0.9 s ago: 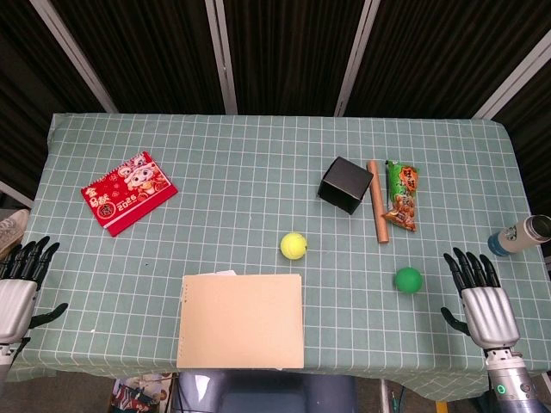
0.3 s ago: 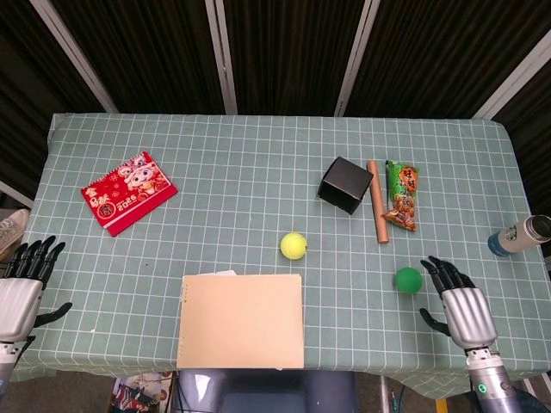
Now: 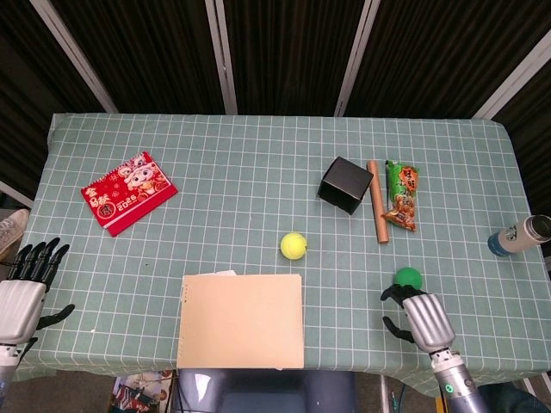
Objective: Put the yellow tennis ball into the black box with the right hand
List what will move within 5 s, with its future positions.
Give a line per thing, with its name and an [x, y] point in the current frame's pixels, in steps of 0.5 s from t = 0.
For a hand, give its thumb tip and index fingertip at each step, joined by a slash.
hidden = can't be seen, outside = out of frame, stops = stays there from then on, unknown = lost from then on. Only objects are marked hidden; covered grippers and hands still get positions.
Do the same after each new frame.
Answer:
yellow tennis ball: [294, 246] [294, 246] [294, 246] [294, 246] [294, 246] [294, 246] [296, 242] [305, 235] [318, 226] [333, 219] [340, 211]
left robot hand: [73, 306]/[68, 246] [75, 307]/[70, 247] [75, 306]/[71, 246] [72, 302]/[68, 242] [75, 300]/[71, 241] [72, 299]/[68, 238] [73, 298]/[70, 238] [75, 300]/[72, 240] [78, 302]/[76, 242] [80, 303]/[79, 244] [83, 304]/[83, 245]
right robot hand: [385, 318]/[382, 299] [337, 320]/[333, 314] [304, 310]/[299, 305] [290, 291]/[287, 286] [276, 290]/[272, 285] [269, 281]/[263, 273] [271, 273]/[264, 255] [280, 264]/[274, 240] [293, 256]/[288, 232] [307, 249]/[302, 225] [323, 244]/[317, 221]

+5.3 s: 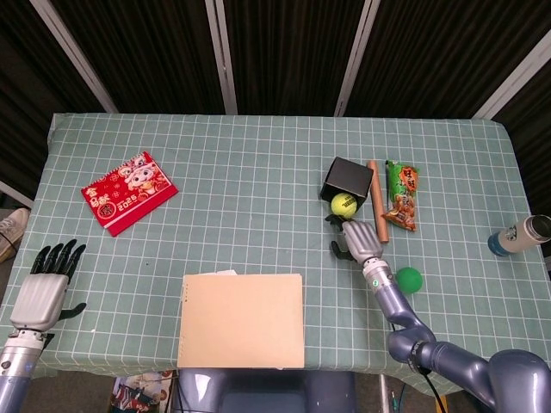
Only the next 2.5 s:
yellow tennis ball: [343, 206] [344, 196] [342, 188] [341, 183] stops
left robot hand: [85, 305]/[84, 245] [88, 305]/[89, 246] [88, 304]/[88, 246] [87, 305]/[88, 246] [82, 309]/[82, 248] [76, 312]/[72, 250]
right robot hand: [333, 242]/[326, 219] [337, 233]/[331, 206] [338, 232]/[331, 199] [338, 241]/[331, 204] [371, 272]/[366, 230] [420, 299]/[420, 250]

